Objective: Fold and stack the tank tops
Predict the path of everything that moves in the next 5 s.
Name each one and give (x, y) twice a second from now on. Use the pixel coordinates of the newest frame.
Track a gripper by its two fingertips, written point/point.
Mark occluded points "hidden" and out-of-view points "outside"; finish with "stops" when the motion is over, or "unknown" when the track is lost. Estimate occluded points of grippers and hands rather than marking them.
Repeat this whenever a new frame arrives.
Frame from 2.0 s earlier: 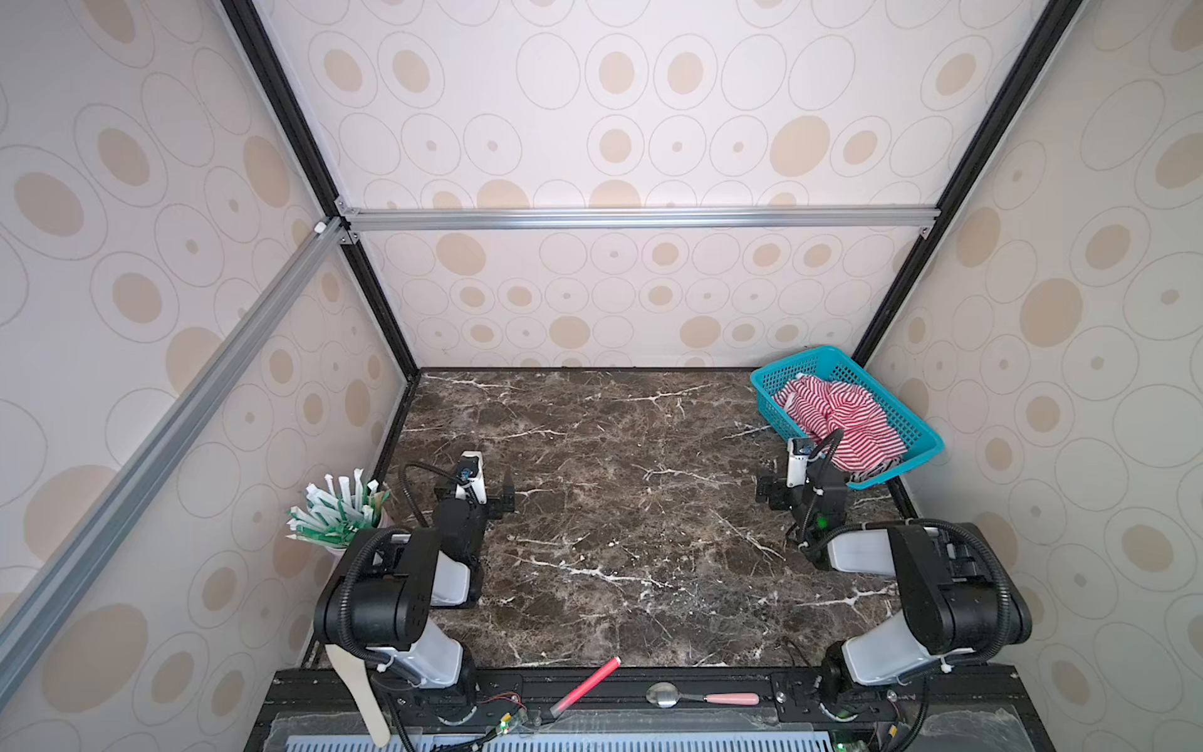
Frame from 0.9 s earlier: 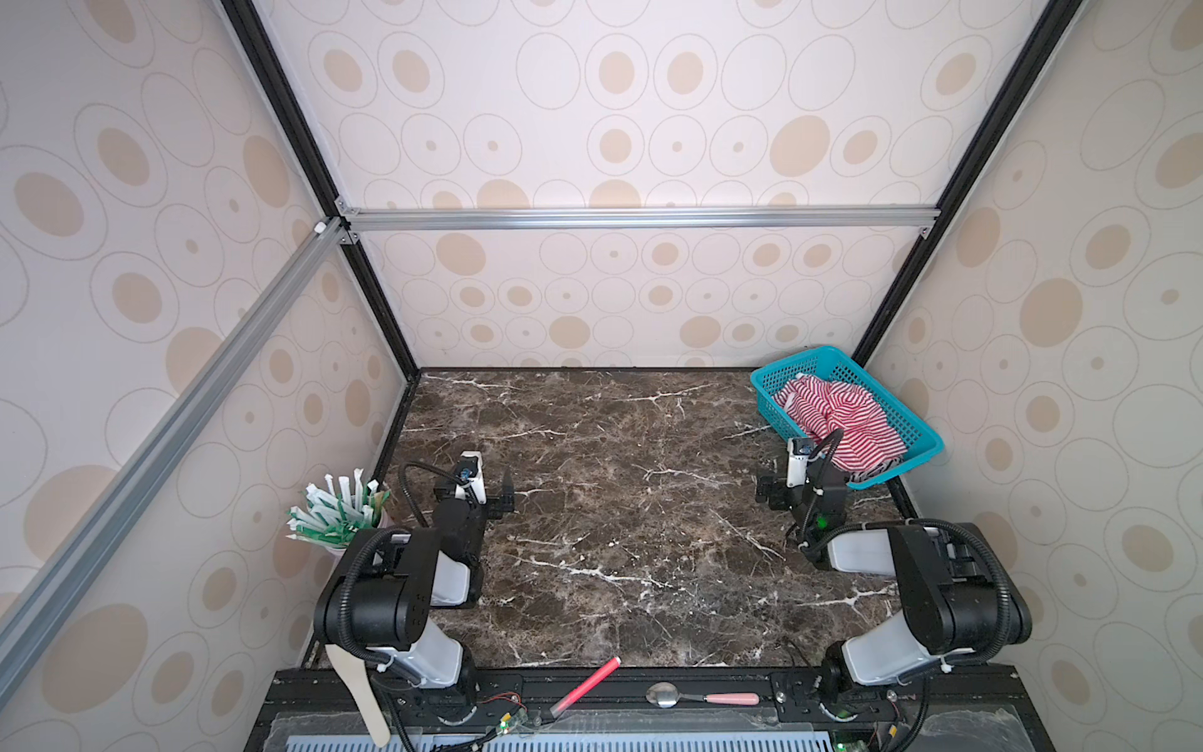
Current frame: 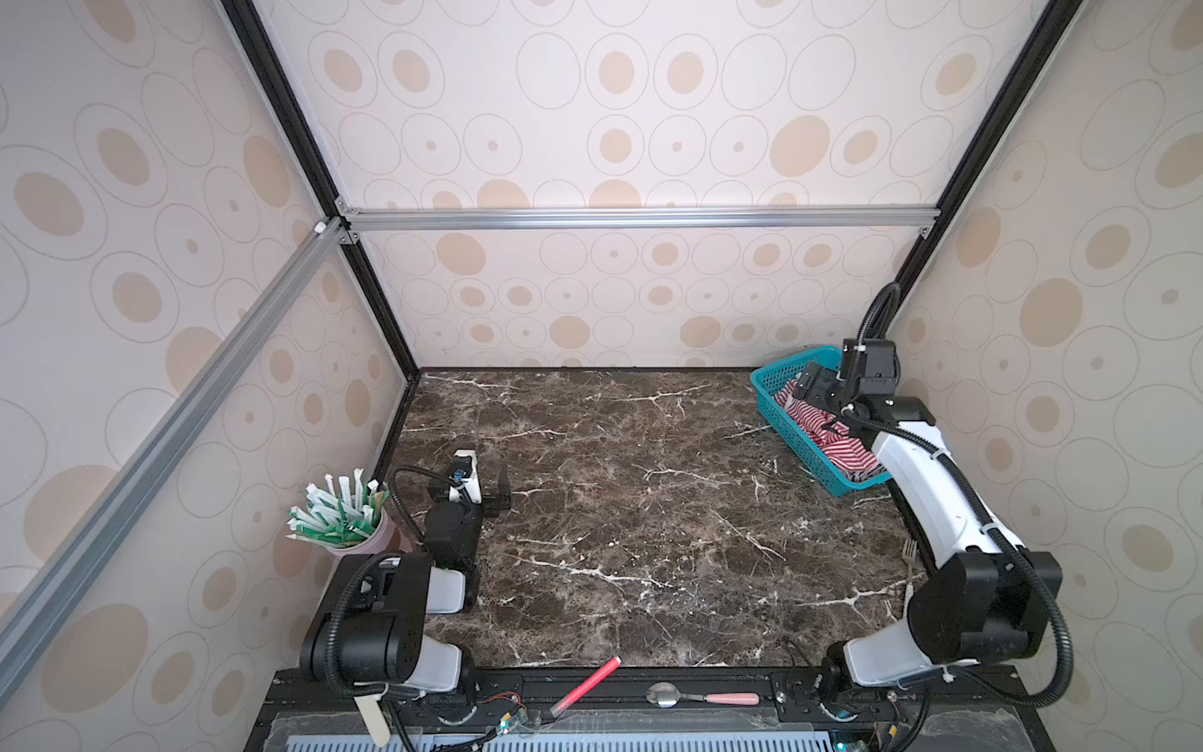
red and white striped tank top: (842, 421) (840, 423) (838, 423) (834, 417) (830, 412) (800, 452) (722, 454) (645, 456) (626, 455) (630, 450) (632, 447)
left gripper: (504, 470)/(508, 498) (506, 470)/(509, 498) (506, 470)/(509, 498) (506, 452)/(507, 482) (507, 435)/(505, 466) (509, 435)/(504, 467) (516, 444)/(509, 475) (524, 453)/(514, 483) (553, 495)/(542, 517) (595, 530)/(583, 547) (628, 524)/(618, 542)
right gripper: (801, 374)/(793, 395) (816, 417)/(810, 434) (825, 434)/(821, 446) (841, 400)/(840, 409) (857, 365)/(859, 371) (827, 342)/(829, 348) (733, 386)/(734, 394) (638, 430)/(638, 439) (612, 445)/(612, 457) (637, 449)/(637, 465) (680, 470)/(680, 489)

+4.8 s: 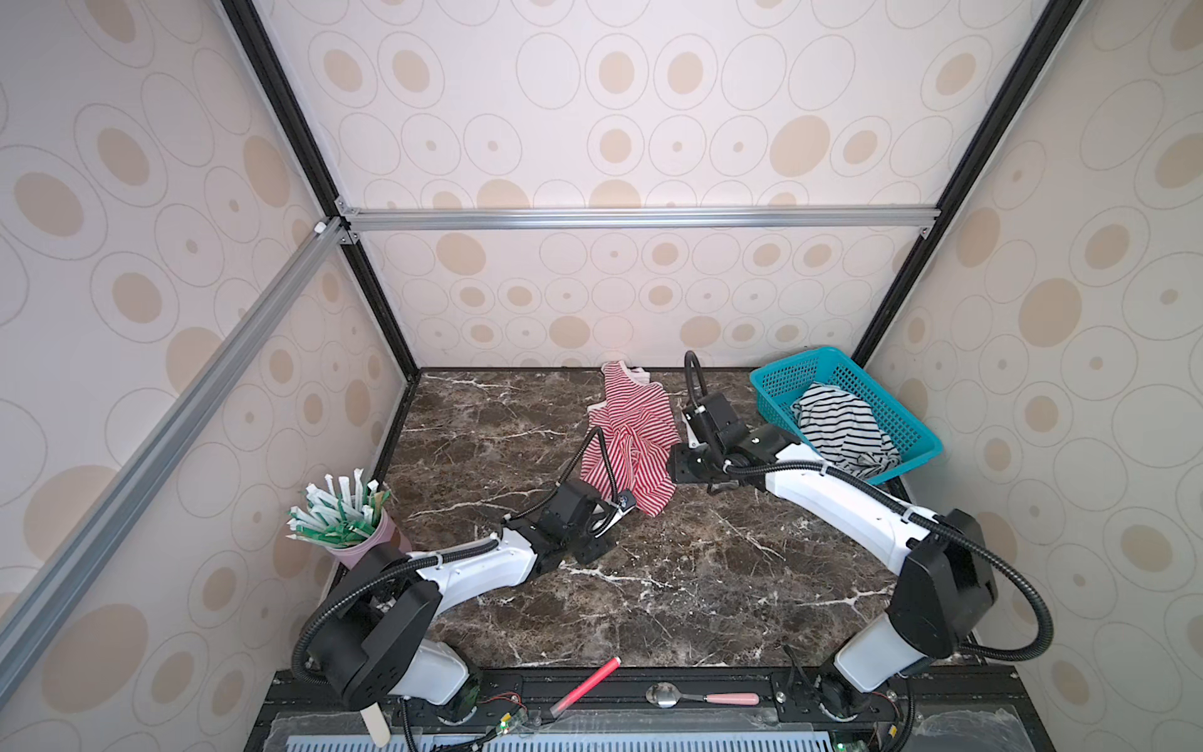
left gripper: (622, 528)/(611, 547) (641, 515)/(633, 532) (638, 511)/(630, 525) (633, 506)/(626, 517) stops
right gripper: (671, 459)/(671, 478) (697, 493)/(697, 513) (696, 501)/(697, 521) (695, 508)/(697, 526) (687, 510)/(689, 529) (662, 509)/(664, 528) (646, 503)/(650, 520) stops

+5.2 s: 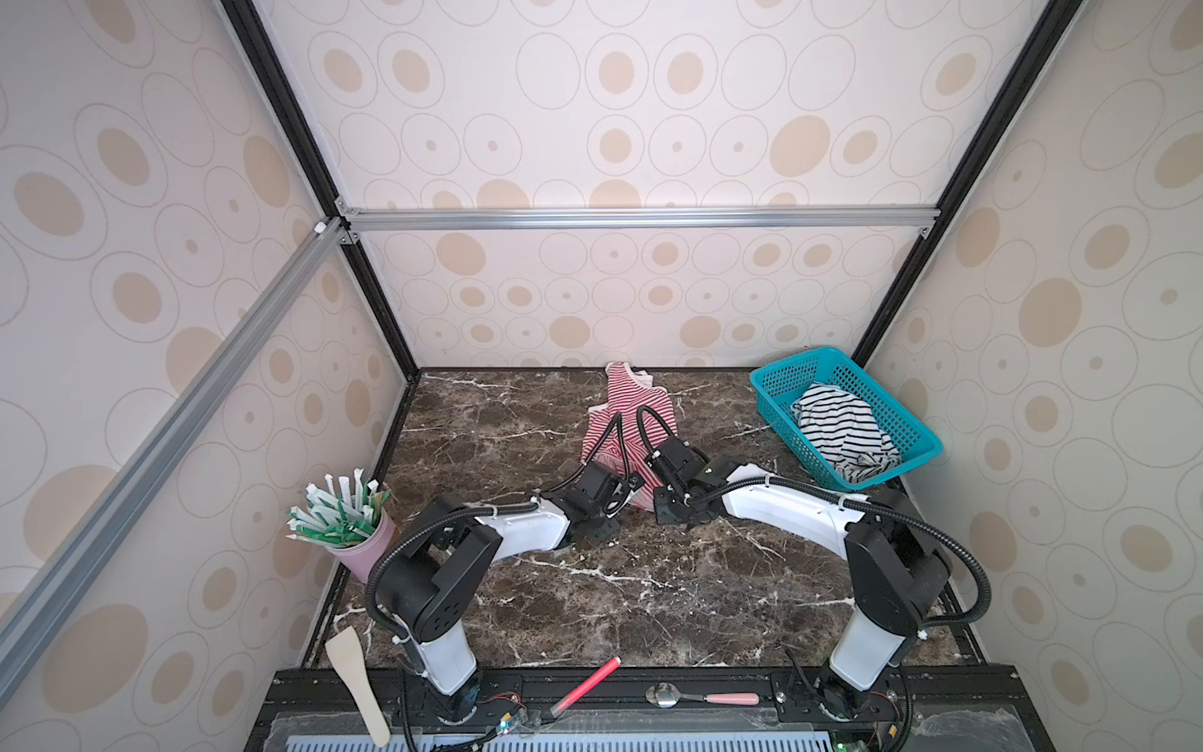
red and white striped tank top: (630, 440) (631, 455) (632, 472) (633, 489) (632, 480) (631, 471) (630, 462) (635, 435) (641, 407) (647, 380) (620, 354)
left gripper: (626, 506)/(617, 523) (597, 520)/(589, 533) (568, 535)/(563, 545) (539, 551)/(536, 556) (538, 520)/(534, 525) (536, 488)/(533, 494) (534, 457)/(532, 462) (531, 400)/(530, 406) (529, 344)/(528, 350) (526, 288)/(526, 293) (500, 362)/(500, 368)
right gripper: (654, 508)/(656, 517) (671, 518)/(673, 527) (690, 530)/(692, 538) (709, 541)/(710, 549) (712, 523)/(714, 530) (716, 504)/(717, 511) (720, 485)/(720, 493) (734, 417)/(734, 424) (747, 350)/(749, 356) (761, 282)/(763, 288) (734, 341)/(734, 347)

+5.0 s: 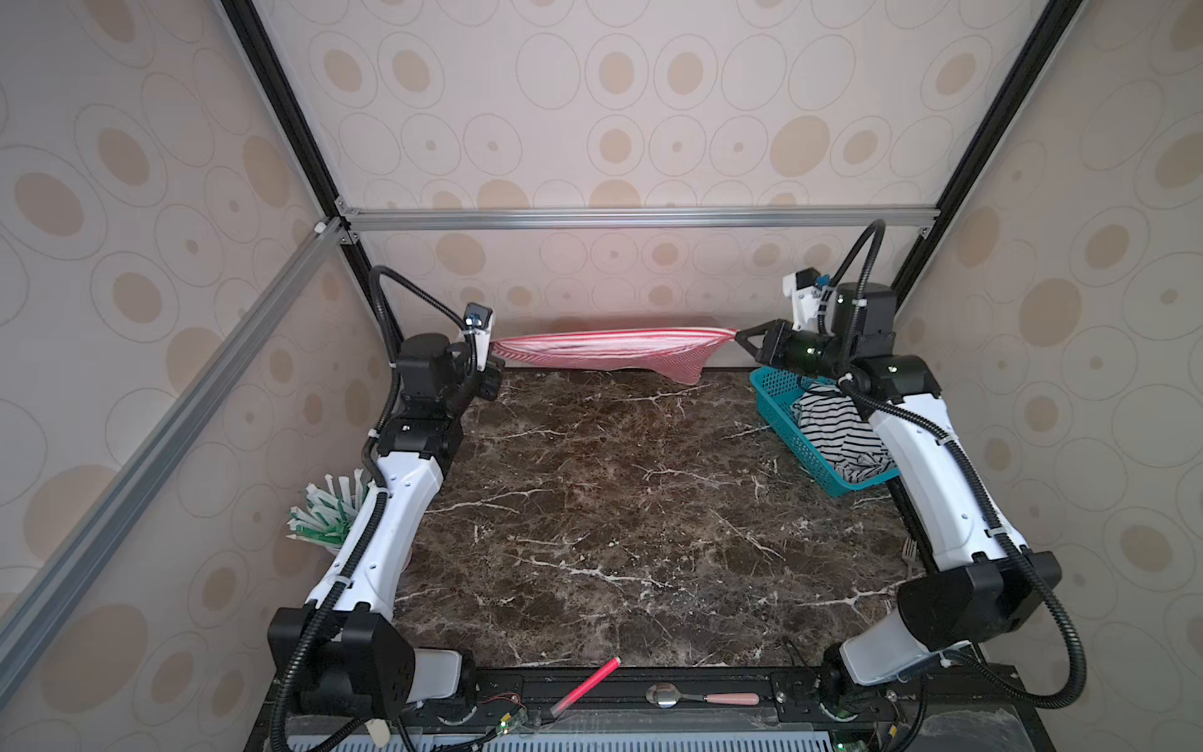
red and white striped tank top: (620, 350) (618, 419) (619, 464) (618, 485) stops
left gripper: (500, 355)/(500, 361) (508, 458)/(505, 464) (516, 523)/(513, 529) (521, 549)/(513, 562) (522, 536)/(511, 553) (550, 522)/(535, 543) (560, 536)/(545, 554) (559, 561)/(543, 576) (557, 571)/(542, 584) (572, 522)/(559, 535) (588, 474)/(576, 487)
right gripper: (735, 333)/(735, 338) (723, 457)/(725, 463) (719, 535)/(721, 542) (727, 557)/(731, 570) (710, 554)/(715, 570) (672, 547)/(679, 562) (652, 559)/(659, 572) (648, 579)/(655, 590) (656, 588)/(663, 599) (669, 569)/(675, 580) (683, 550)/(687, 561)

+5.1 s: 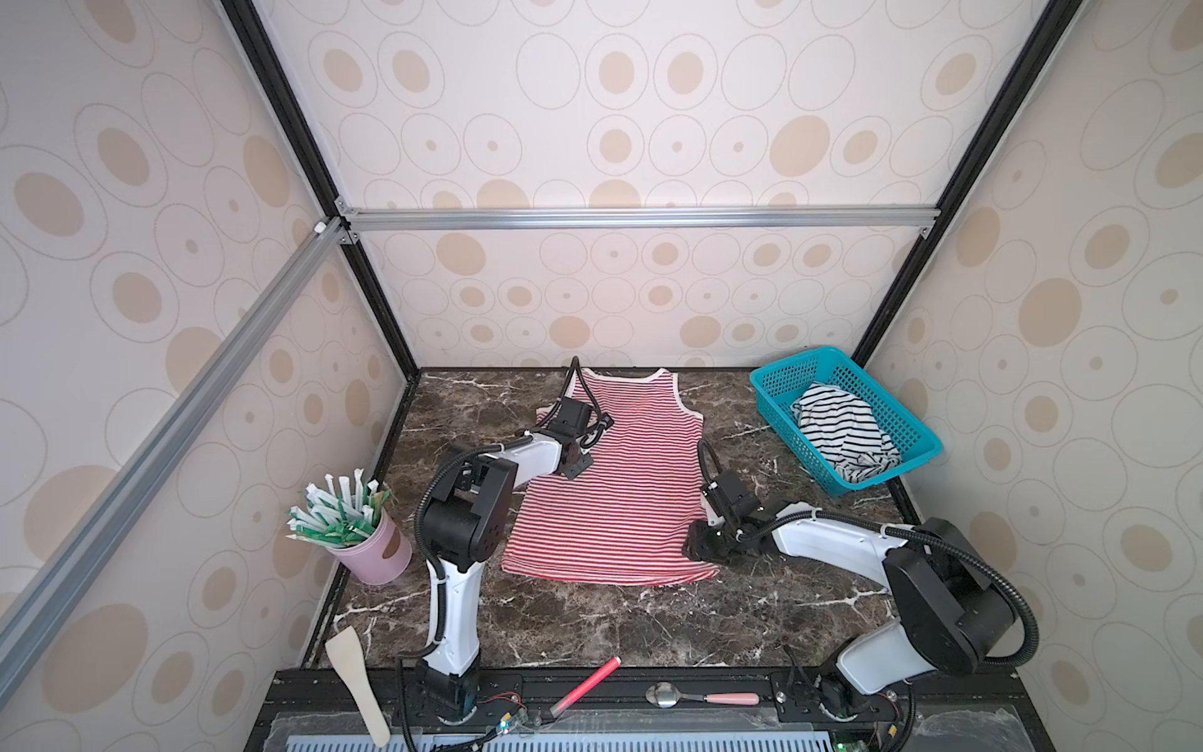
red and white striped tank top: (617, 483) (618, 491) (616, 500) (611, 508) (609, 509) (612, 502) (623, 502) stops
left gripper: (592, 461)/(581, 474) (591, 495)/(580, 508) (584, 501)/(573, 514) (568, 464)/(556, 478) (556, 470)/(547, 483) (554, 490)/(543, 503) (558, 506)/(545, 521) (554, 521)/(538, 538) (554, 536)/(536, 555) (560, 546)/(541, 565) (566, 562)/(547, 579)
right gripper: (686, 545)/(690, 556) (703, 495)/(705, 505) (705, 487)/(708, 498) (688, 545)/(692, 558) (679, 555)/(684, 566) (696, 505)/(699, 514) (719, 493)/(723, 503) (740, 528)/(744, 541) (754, 573)/(758, 588) (746, 574)/(750, 588) (744, 573)/(748, 584)

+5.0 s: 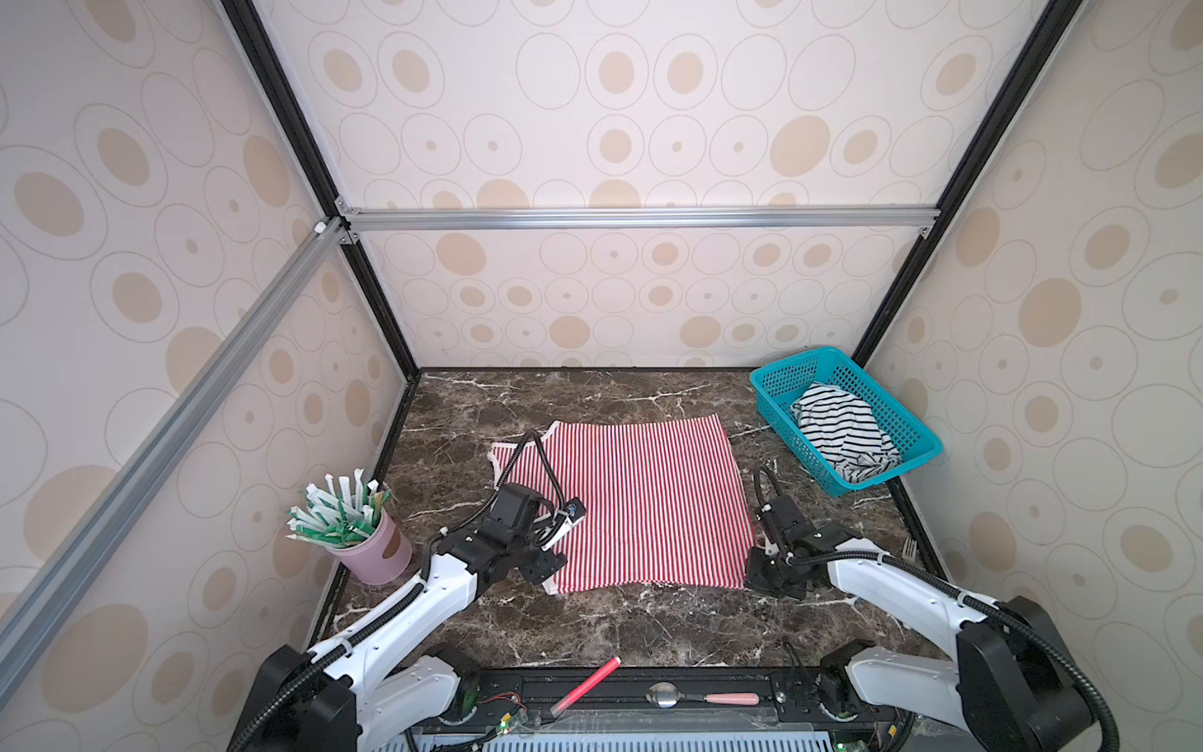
red and white striped tank top: (628, 508) (624, 504) (624, 504) (624, 504) (625, 499) (627, 490) (628, 484) (628, 483) (627, 483) (623, 485) (618, 489)
left gripper: (566, 560)/(547, 577) (570, 590)/(554, 602) (564, 598)/(551, 607) (563, 599)/(552, 608) (568, 580)/(559, 587) (576, 544)/(569, 551) (580, 521)/(571, 529) (576, 520)/(566, 530) (565, 526)/(553, 537) (556, 531)/(544, 543) (551, 538)/(539, 549)
right gripper: (744, 575)/(748, 587) (741, 545)/(744, 553) (739, 543)/(742, 551) (740, 543)/(744, 551) (744, 533)/(748, 541) (748, 514)/(751, 521) (745, 494)/(747, 503) (736, 490)/(739, 502) (719, 505)/(723, 518) (696, 512)/(700, 523) (690, 521)/(694, 532)

